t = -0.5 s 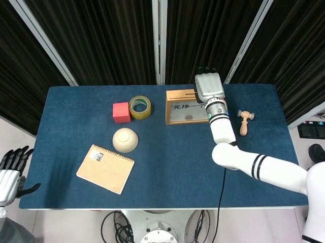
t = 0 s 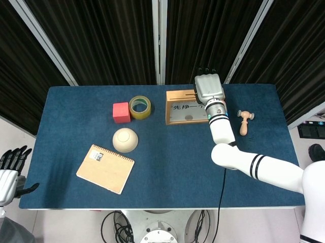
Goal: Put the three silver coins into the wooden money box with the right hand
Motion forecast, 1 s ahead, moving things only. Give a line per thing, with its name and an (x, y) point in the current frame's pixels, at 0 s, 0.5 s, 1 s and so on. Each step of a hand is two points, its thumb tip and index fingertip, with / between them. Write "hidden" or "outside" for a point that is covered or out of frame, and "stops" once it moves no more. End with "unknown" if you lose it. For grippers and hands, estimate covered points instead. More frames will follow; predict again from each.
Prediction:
right robot hand: (196, 91)/(199, 82) (198, 96)/(199, 75) (211, 104)/(211, 78)

